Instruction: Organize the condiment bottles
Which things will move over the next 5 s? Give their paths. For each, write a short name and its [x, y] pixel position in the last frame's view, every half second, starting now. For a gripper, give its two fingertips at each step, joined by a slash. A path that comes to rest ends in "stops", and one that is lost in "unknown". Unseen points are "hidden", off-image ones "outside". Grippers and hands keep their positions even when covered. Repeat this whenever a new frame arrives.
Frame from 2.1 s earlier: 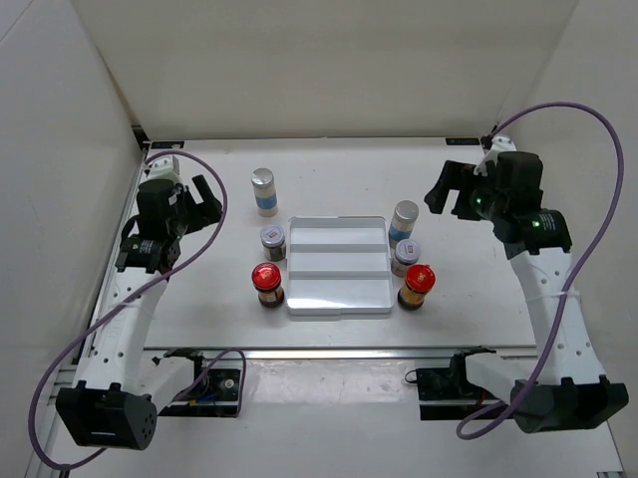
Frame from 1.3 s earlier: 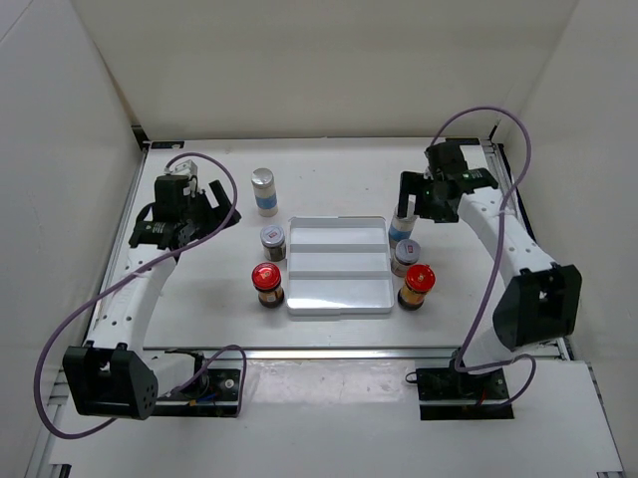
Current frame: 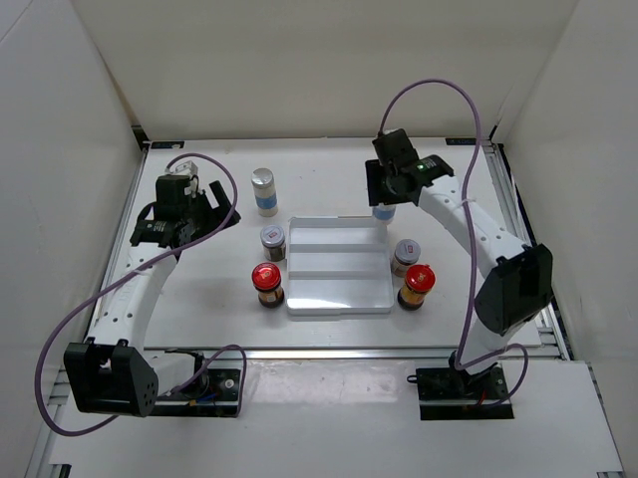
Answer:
silver-capped shaker with blue label: [384, 202] [373, 220] stops
silver-capped shaker with blue label: [264, 192] [264, 192] [264, 192] [264, 192] [264, 192] [263, 191] [275, 188] [312, 198] [306, 220] stops
robot's left gripper: [209, 228]/[238, 216] [209, 229]/[238, 217] [207, 229]/[237, 216] [209, 218]/[238, 207] [243, 155]/[271, 149] [253, 179]/[273, 177] [255, 157]/[278, 156] [305, 189]/[328, 193] [300, 204]/[322, 207] [291, 203]/[322, 207] [276, 179]/[310, 183]
robot's right gripper: [375, 200]/[398, 197] [365, 210]/[387, 210] [356, 219]/[387, 220] [401, 206]/[441, 208] [430, 262]/[471, 265] [432, 263]/[473, 266] [429, 264]/[470, 267] [429, 264]/[470, 267] [429, 264]/[469, 267] [427, 265]/[467, 267] [409, 264]/[447, 263]

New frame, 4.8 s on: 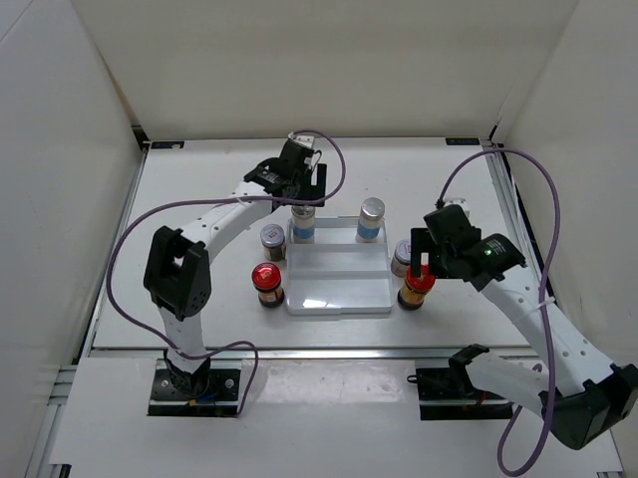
small spice jar with pale lid: [405, 258] [405, 258] [405, 258] [408, 250] [388, 257] [375, 258] [372, 257] stops
robot's left gripper: [287, 197]/[319, 200] [233, 182]/[270, 186] [221, 197]/[257, 201] [216, 194]/[253, 195] [204, 201]/[241, 195] [205, 203]/[242, 198] stops
robot's right gripper: [418, 267]/[458, 267] [399, 252]/[435, 251] [390, 253]/[419, 254] [400, 237]/[425, 237] [380, 250]/[405, 248] [363, 250]/[386, 248] [360, 245]/[383, 244] stops

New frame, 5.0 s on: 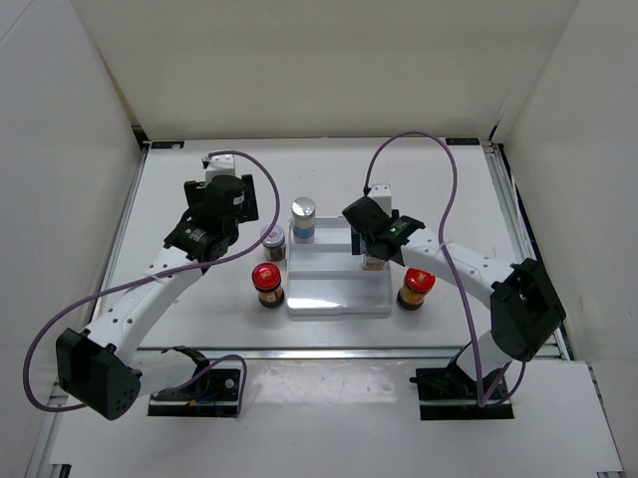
small spice jar with pale lid: [273, 243] [273, 243] [273, 243] [273, 243] [273, 243] [271, 242] hidden hidden hidden [302, 254] [302, 254]
robot's left gripper: [207, 204]/[244, 200] [211, 206]/[247, 202] [228, 210]/[264, 211] [251, 229]/[284, 235] [255, 233]/[286, 238] [256, 229]/[280, 233] [278, 215]/[305, 219] [290, 238]/[315, 243] [290, 247]/[315, 252] [278, 218]/[313, 225] [219, 230]/[257, 234]
robot's right gripper: [362, 244]/[386, 242] [362, 256]/[395, 257] [389, 236]/[429, 235] [428, 273]/[470, 272] [425, 274]/[466, 272] [423, 274]/[465, 272] [420, 274]/[461, 272] [420, 274]/[461, 272] [419, 275]/[460, 272] [413, 281]/[453, 275] [411, 281]/[450, 276]

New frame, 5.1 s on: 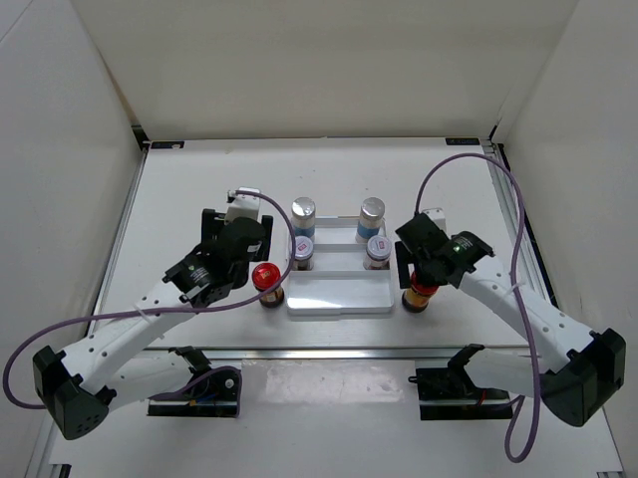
red-lidded sauce jar: [420, 290] [417, 290] [412, 281] [399, 272] [380, 283] [374, 284] stops
red-lidded sauce jar: [268, 285] [268, 285] [268, 285] [268, 285] [268, 285] [268, 285] [268, 285] [270, 285] [268, 286] [284, 270] [296, 283]
robot's left gripper: [218, 230]/[256, 234] [217, 228]/[255, 233] [218, 228]/[255, 233] [219, 226]/[257, 232] [222, 227]/[259, 233] [237, 232]/[274, 240] [249, 252]/[284, 258] [257, 269]/[287, 274] [256, 273]/[282, 276] [270, 253]/[299, 257] [281, 267]/[309, 271]
robot's right gripper: [411, 280]/[449, 276] [408, 284]/[444, 282] [405, 274]/[433, 274] [385, 273]/[414, 270] [367, 280]/[394, 276] [372, 264]/[410, 258] [412, 272]/[453, 266] [418, 277]/[458, 271] stops

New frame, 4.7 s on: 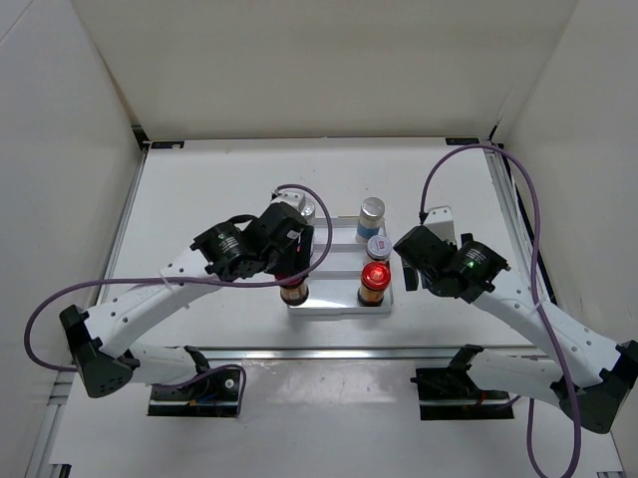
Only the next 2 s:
robot's left gripper: [278, 260]/[307, 265] [284, 263]/[311, 267] [293, 267]/[320, 272] [288, 260]/[323, 265] [218, 215]/[260, 216]

